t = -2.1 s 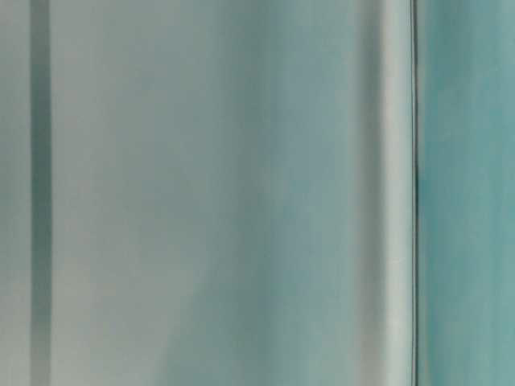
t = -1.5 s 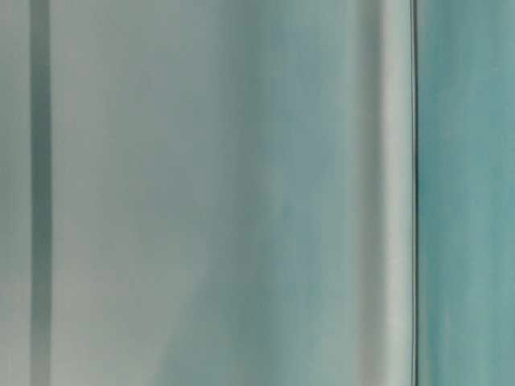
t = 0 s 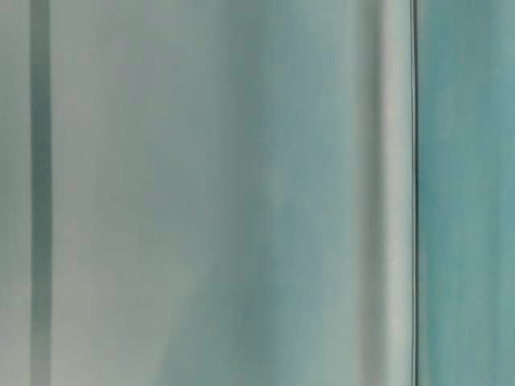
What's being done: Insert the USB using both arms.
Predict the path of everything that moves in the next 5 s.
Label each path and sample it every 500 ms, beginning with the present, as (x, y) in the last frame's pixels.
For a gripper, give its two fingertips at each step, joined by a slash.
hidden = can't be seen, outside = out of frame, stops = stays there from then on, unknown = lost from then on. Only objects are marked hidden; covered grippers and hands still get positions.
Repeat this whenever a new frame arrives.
black USB socket with cable: hidden hidden hidden hidden hidden hidden hidden hidden hidden (470, 323) (409, 324)
left gripper: outside outside outside outside outside outside outside outside outside (472, 328)/(478, 330) (399, 331)/(423, 333)

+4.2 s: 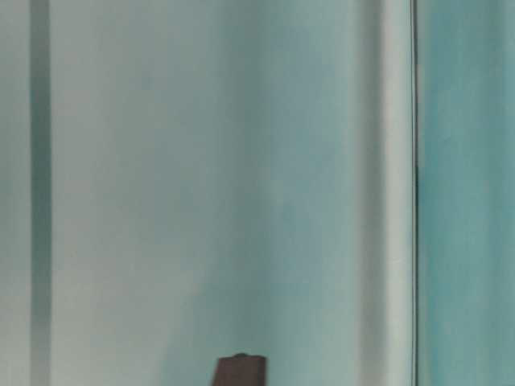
black USB socket with cable: hidden (469, 323) (370, 325) (327, 295) (334, 265) (365, 234) (373, 177) (362, 148) (377, 136) (391, 124) (401, 116)
metal-tipped USB plug with cable: hidden hidden hidden hidden hidden (345, 3) (372, 6) (387, 18) (380, 35) (375, 50) (378, 55)
left gripper: outside (470, 328)/(477, 331) (354, 332)/(389, 335) (304, 301)/(352, 302) (311, 268)/(360, 267) (341, 236)/(390, 235) (350, 181)/(397, 179) (340, 153)/(386, 150) (355, 141)/(402, 139) (369, 129)/(417, 128) (377, 121)/(424, 121)
right gripper: outside outside outside outside outside outside outside (372, 16)/(401, 8) (366, 36)/(396, 24) (361, 54)/(392, 38) (364, 59)/(396, 44)

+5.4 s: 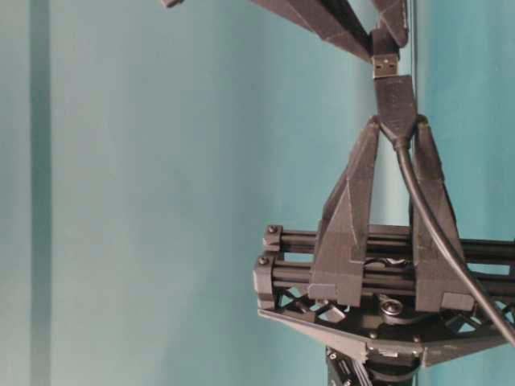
black USB socket with cable: (397, 113) (391, 106) (402, 103) (409, 97) (400, 85) (388, 84) (396, 90) (426, 108) hidden hidden hidden
metal-tipped USB plug with cable: (385, 54) (388, 55) (394, 54) (397, 50) (392, 42) (384, 42) (390, 46) (418, 64) hidden hidden hidden
left gripper: (374, 118)/(422, 117) (370, 113)/(416, 112) (380, 109)/(426, 109) (387, 101)/(433, 102) (379, 87)/(423, 87) (367, 86)/(410, 85) (375, 92)/(416, 94) (406, 109)/(445, 117) outside outside outside
right gripper: (371, 60)/(403, 44) (374, 62)/(407, 47) (380, 61)/(411, 46) (383, 60)/(414, 46) (378, 60)/(409, 47) (368, 62)/(401, 48) (325, 44)/(365, 34) (236, 5)/(290, 1) outside outside outside

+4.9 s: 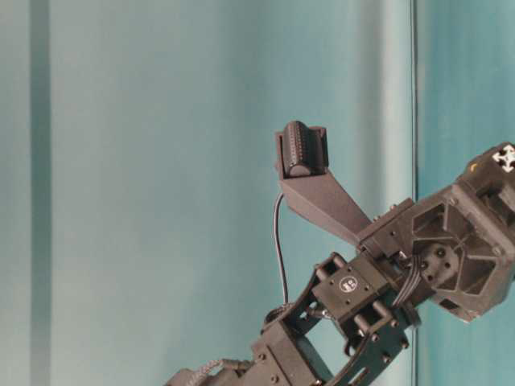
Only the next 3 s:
left gripper: outside outside (454, 180)/(447, 172) (327, 217)/(315, 204) outside outside outside

